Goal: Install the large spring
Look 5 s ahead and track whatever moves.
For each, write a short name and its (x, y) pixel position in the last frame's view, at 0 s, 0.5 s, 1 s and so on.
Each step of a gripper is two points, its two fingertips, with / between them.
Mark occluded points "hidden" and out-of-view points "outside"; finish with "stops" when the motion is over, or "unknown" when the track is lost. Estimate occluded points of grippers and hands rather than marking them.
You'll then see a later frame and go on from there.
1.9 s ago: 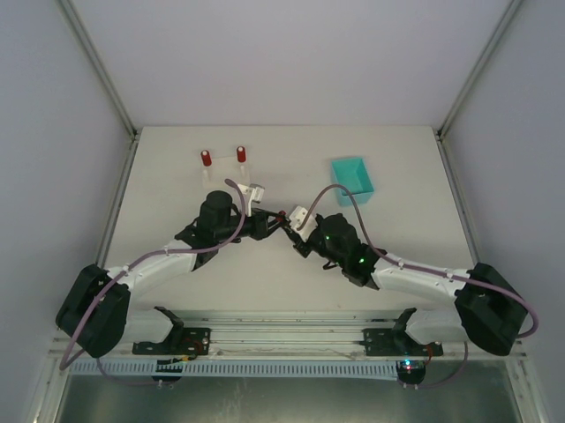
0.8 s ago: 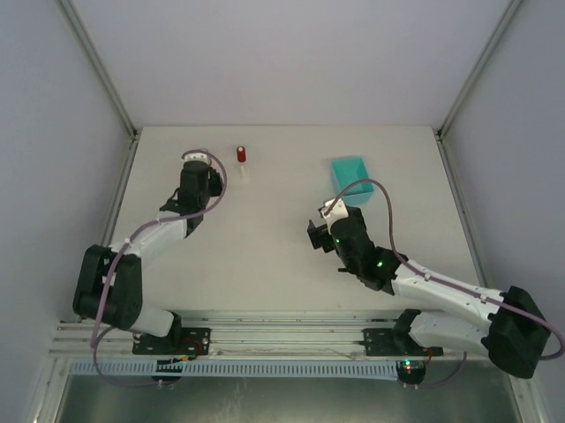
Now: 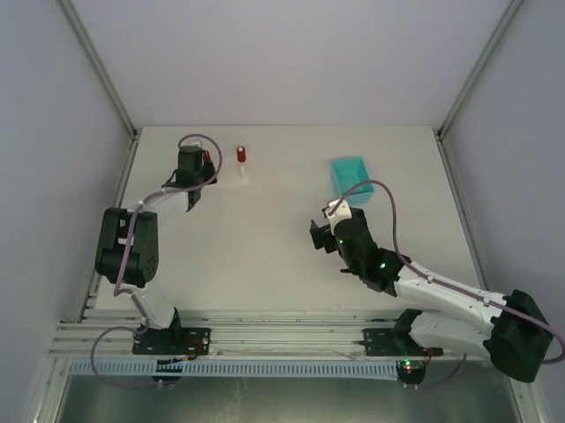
robot's left gripper: (199, 167)/(208, 165) (199, 170)/(208, 168) (198, 170)/(210, 168) (196, 166)/(215, 162) (216, 202)/(243, 200) (228, 209)/(256, 213) (230, 207)/(258, 213) (236, 209)/(263, 216) (249, 204)/(276, 202) (244, 201)/(272, 200) (243, 200)/(271, 198)
robot's right gripper: (313, 221)/(345, 209) (313, 221)/(346, 209) (314, 222)/(346, 209) (327, 211)/(360, 205) (346, 187)/(369, 187) (353, 187)/(372, 185) (368, 184)/(394, 195) (371, 192)/(391, 204) (365, 183)/(381, 198) (357, 185)/(368, 197) (356, 192)/(363, 200)

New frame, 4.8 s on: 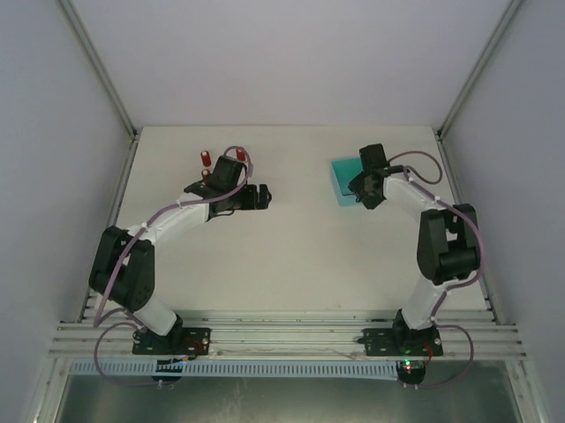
robot's left gripper: (243, 199)/(271, 198) (243, 200)/(271, 199) (242, 199)/(270, 198) (242, 199)/(270, 198) (240, 198)/(269, 198) (242, 199)/(270, 199) (243, 196)/(271, 196) (244, 196)/(272, 196) (244, 196)/(272, 196) (243, 192)/(271, 191) (226, 184)/(254, 176)
robot's right gripper: (356, 189)/(365, 200) (361, 190)/(364, 194) (368, 189)/(371, 190) (370, 190)/(379, 192) (363, 178)/(377, 182) (352, 192)/(365, 194) (353, 200)/(367, 202) (352, 198)/(362, 200) (346, 195)/(358, 198) (345, 195)/(354, 197) (349, 180)/(359, 181)

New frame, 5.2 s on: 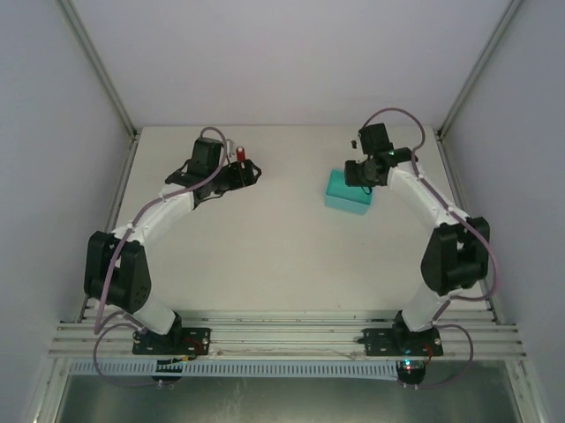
red spring: hidden (314, 181) (303, 178) (301, 179) (300, 179) (289, 166) (269, 156) hidden hidden hidden hidden
robot's left gripper: (237, 180)/(261, 172) (279, 172)/(293, 169) (294, 174)/(305, 172) (298, 180)/(308, 178) (302, 180)/(307, 178) (298, 176)/(304, 174) (263, 144)/(272, 143) (243, 153)/(252, 154) (241, 158)/(250, 159) (235, 159)/(244, 160) (235, 158)/(244, 158)
robot's right gripper: (345, 178)/(355, 178) (309, 190)/(317, 185) (298, 188)/(306, 182) (298, 187)/(305, 181) (296, 188)/(303, 181) (295, 202)/(317, 183) (319, 202)/(349, 190) (332, 204)/(365, 195) stops

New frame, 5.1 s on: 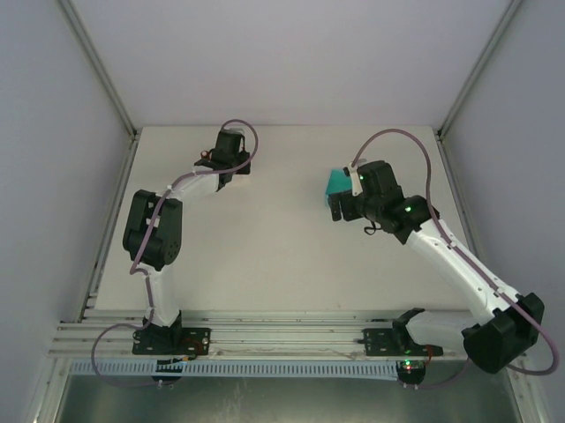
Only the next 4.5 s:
robot's left gripper: (236, 158)/(245, 158) (238, 167)/(246, 167) (232, 164)/(251, 165) (215, 162)/(246, 161) (196, 185)/(227, 188) (182, 179)/(213, 180) (171, 192)/(202, 192) (169, 199)/(200, 198) stops
robot's right gripper: (329, 201)/(362, 193) (329, 201)/(362, 193) (335, 193)/(368, 186) (378, 189)/(412, 190) (380, 212)/(411, 217) (373, 203)/(403, 205) (373, 199)/(403, 201) stops

